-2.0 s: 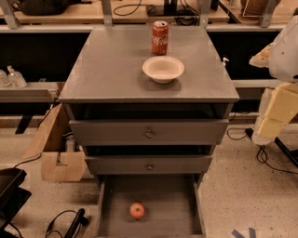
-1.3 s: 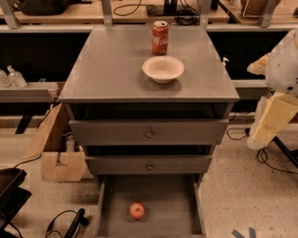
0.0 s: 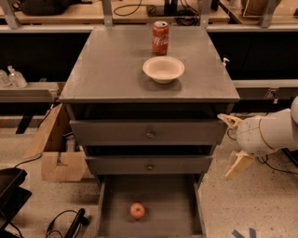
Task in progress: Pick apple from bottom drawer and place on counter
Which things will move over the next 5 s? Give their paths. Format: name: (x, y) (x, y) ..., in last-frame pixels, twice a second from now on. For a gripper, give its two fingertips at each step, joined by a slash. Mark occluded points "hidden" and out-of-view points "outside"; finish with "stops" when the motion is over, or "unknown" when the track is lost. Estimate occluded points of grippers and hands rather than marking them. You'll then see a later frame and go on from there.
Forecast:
robot gripper with yellow fingers: (218, 116)/(226, 177) (213, 120)/(219, 180) (196, 134)/(198, 188) (186, 143)/(188, 189) (183, 145)/(184, 189) (187, 154)/(188, 199) (188, 157)/(189, 203) (177, 165)/(174, 208) (166, 174)/(160, 214) (164, 174)/(158, 214) (157, 177)/(151, 216)

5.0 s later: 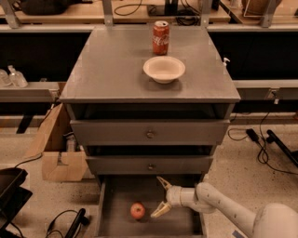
red apple: (137, 211) (137, 211) (136, 211) (135, 211) (134, 212) (136, 211) (144, 210) (161, 211) (167, 201) (167, 184) (168, 167)
robot gripper with yellow fingers: (157, 177)/(151, 216) (149, 182)/(144, 220) (141, 187)/(137, 222) (135, 193)/(132, 223) (128, 198)/(127, 224) (130, 201)/(129, 221) (138, 200)/(137, 220) (152, 200)/(153, 223) (158, 188)/(158, 213) (158, 171)/(158, 196) (159, 153)/(159, 179)

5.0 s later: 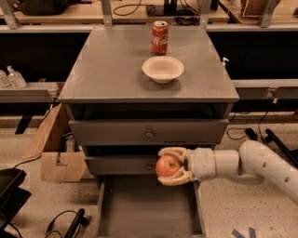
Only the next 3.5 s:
red apple: (168, 167) (163, 125) (158, 83) (149, 52) (132, 44) (117, 43) (107, 56) (101, 58)
robot gripper with yellow fingers: (159, 153)/(159, 179) (154, 110)/(151, 134) (149, 67)/(144, 89) (141, 37)/(134, 55) (125, 31)/(117, 46) (111, 32)/(103, 44) (101, 45)/(94, 57) (96, 47)/(88, 59)

